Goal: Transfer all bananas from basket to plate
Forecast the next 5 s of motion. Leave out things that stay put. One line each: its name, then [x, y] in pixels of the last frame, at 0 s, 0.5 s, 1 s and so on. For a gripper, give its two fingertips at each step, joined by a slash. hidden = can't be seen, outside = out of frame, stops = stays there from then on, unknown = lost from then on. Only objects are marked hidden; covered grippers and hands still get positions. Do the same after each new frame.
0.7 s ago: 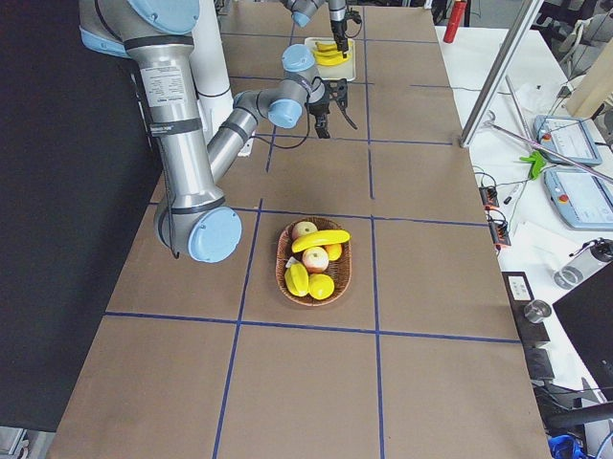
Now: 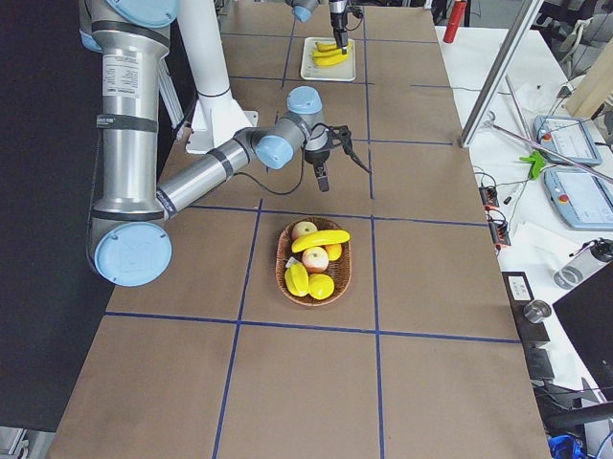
yellow banana: [321, 238] [321, 238] [321, 238] [321, 239] [322, 238] [332, 210] [342, 182] [342, 156] [336, 132] [331, 108] [328, 95]
robot's left gripper: [338, 51]/[343, 57] [342, 53]/[348, 59] [343, 54]/[348, 59] [343, 54]/[349, 60] [343, 54]/[349, 60] [343, 54]/[349, 60] [344, 56]/[351, 61] [348, 64]/[355, 67] [347, 71]/[355, 69] [334, 87]/[340, 84] [327, 99]/[333, 97]
robot's right gripper: [320, 173]/[326, 194] [314, 216]/[322, 237] [312, 228]/[320, 249] [311, 234]/[317, 248] [311, 235]/[315, 247] [313, 227]/[315, 237] [320, 193]/[323, 204] [345, 132]/[346, 143] [330, 106]/[330, 116] [314, 94]/[315, 104] [312, 92]/[313, 102]

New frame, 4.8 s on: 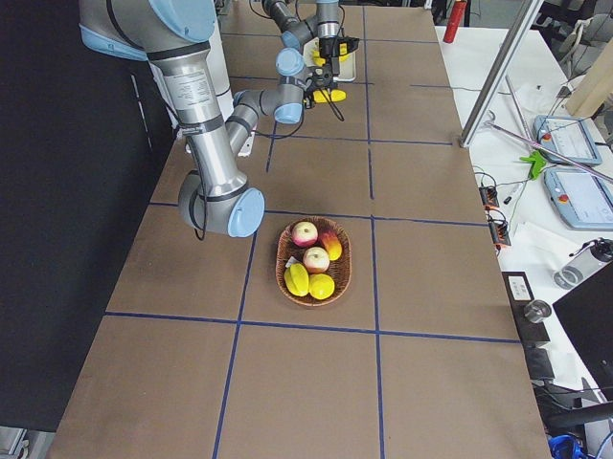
yellow banana: [328, 96] [328, 94] [328, 93] [329, 86] [331, 78] [333, 70] stops
robot's left gripper: [329, 94]/[335, 92] [328, 103]/[332, 101] [331, 103]/[334, 103] [343, 90]/[346, 90] [343, 75]/[346, 78] [339, 67]/[341, 71] [338, 49]/[341, 58] [347, 16]/[346, 25] outside outside outside
robot's right gripper: [313, 93]/[314, 102] [312, 91]/[313, 101] [311, 81]/[312, 101] [314, 82]/[315, 106] [334, 101]/[333, 125] [343, 116]/[342, 141] [351, 146]/[354, 169] [358, 199]/[368, 223] [345, 258]/[356, 290] [339, 290]/[346, 324] [329, 318]/[331, 355]

